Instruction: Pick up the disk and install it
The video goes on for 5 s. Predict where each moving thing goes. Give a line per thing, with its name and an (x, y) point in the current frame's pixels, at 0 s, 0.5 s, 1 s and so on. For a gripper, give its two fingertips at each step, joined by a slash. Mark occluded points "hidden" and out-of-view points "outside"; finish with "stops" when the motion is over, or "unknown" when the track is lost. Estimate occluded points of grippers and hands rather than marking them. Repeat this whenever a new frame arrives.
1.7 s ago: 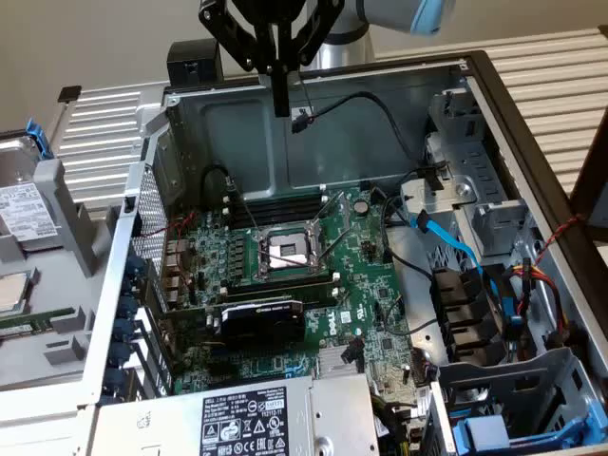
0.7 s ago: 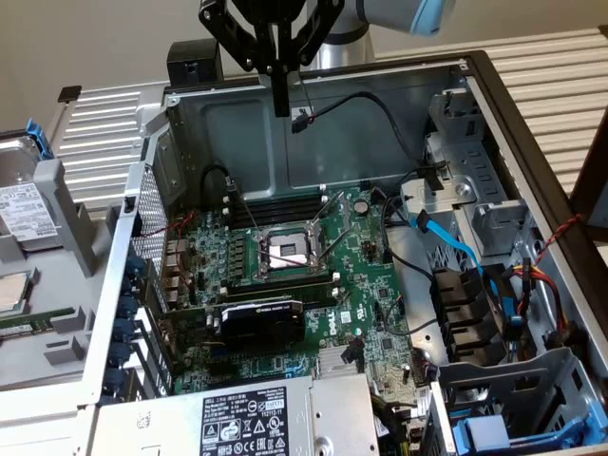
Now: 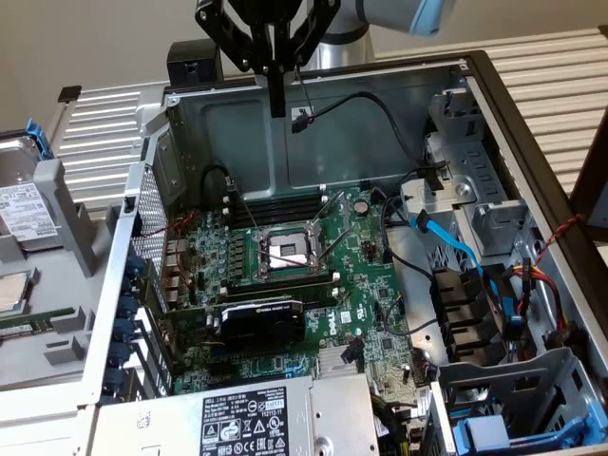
black robot gripper: (275, 117)/(282, 116) (258, 119)/(264, 119) (242, 122)/(249, 121) (226, 125)/(234, 124) (208, 128)/(215, 127) (182, 132)/(189, 131) (157, 136)/(164, 135) (134, 136)/(142, 135) (115, 134)/(123, 133) (99, 132)/(106, 131) (100, 130)/(108, 129)

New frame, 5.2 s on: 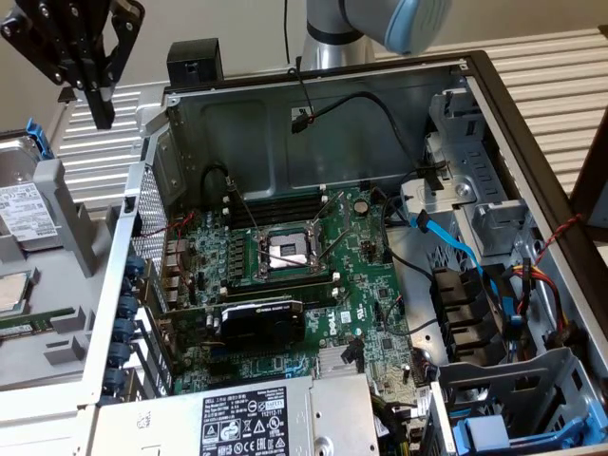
black robot gripper: (101, 129)/(108, 128) (94, 129)/(102, 128) (87, 129)/(95, 127) (77, 127)/(85, 126) (65, 126)/(73, 125) (48, 127)/(57, 125) (32, 128)/(41, 127) (22, 125)/(30, 123) (15, 118)/(24, 116) (10, 110)/(18, 109) outside

